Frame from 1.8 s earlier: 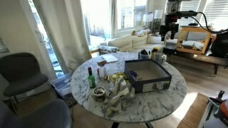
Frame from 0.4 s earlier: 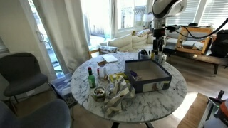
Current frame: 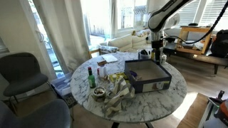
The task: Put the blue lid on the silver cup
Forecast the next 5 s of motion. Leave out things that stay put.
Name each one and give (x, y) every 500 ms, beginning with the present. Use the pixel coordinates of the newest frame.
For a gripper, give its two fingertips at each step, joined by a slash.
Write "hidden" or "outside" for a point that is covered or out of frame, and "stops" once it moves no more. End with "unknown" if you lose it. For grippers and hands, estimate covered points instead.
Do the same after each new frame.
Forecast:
dark open box: (147, 75) (147, 75) (147, 75) (147, 75) (147, 75) (147, 75) (147, 75) (147, 75) (144, 77) (142, 78) (142, 78)
gripper: (159, 61)/(158, 64) (150, 58)/(150, 63) (143, 60)/(144, 66) (140, 59)/(140, 65) (137, 66)/(136, 73) (135, 67)/(134, 74) (134, 69)/(133, 75) (134, 71)/(133, 73) (130, 73)/(129, 78) (134, 69)/(132, 76) (138, 69)/(137, 75)

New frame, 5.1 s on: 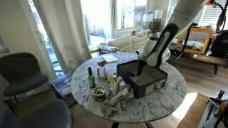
blue lid: (130, 75) (130, 75) (130, 75) (129, 75) (128, 72) (131, 65) (135, 57) (143, 44) (154, 43) (160, 48) (161, 47)
gripper: (138, 69)/(137, 75) (131, 70)/(131, 77) (128, 70)/(129, 77) (128, 73)/(128, 77) (127, 72)/(127, 73) (125, 70)/(125, 70) (133, 56)/(133, 56) (138, 43)/(138, 43) (152, 44)/(152, 44) (157, 50)/(157, 50) (159, 48)/(159, 48)

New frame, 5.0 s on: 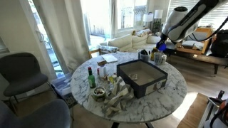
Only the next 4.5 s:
blue lid: (161, 47) (170, 41) (167, 40) (166, 39) (165, 39) (166, 38) (168, 36) (165, 41) (162, 46) (160, 51)
gripper: (159, 48)/(159, 48) (168, 42)/(168, 42) (166, 41)/(166, 41) (164, 40)/(164, 40) (164, 40)/(164, 40) (163, 40)/(163, 40) (166, 38)/(166, 38) (160, 45)/(160, 45) (160, 48)/(160, 48) (161, 48)/(160, 49)

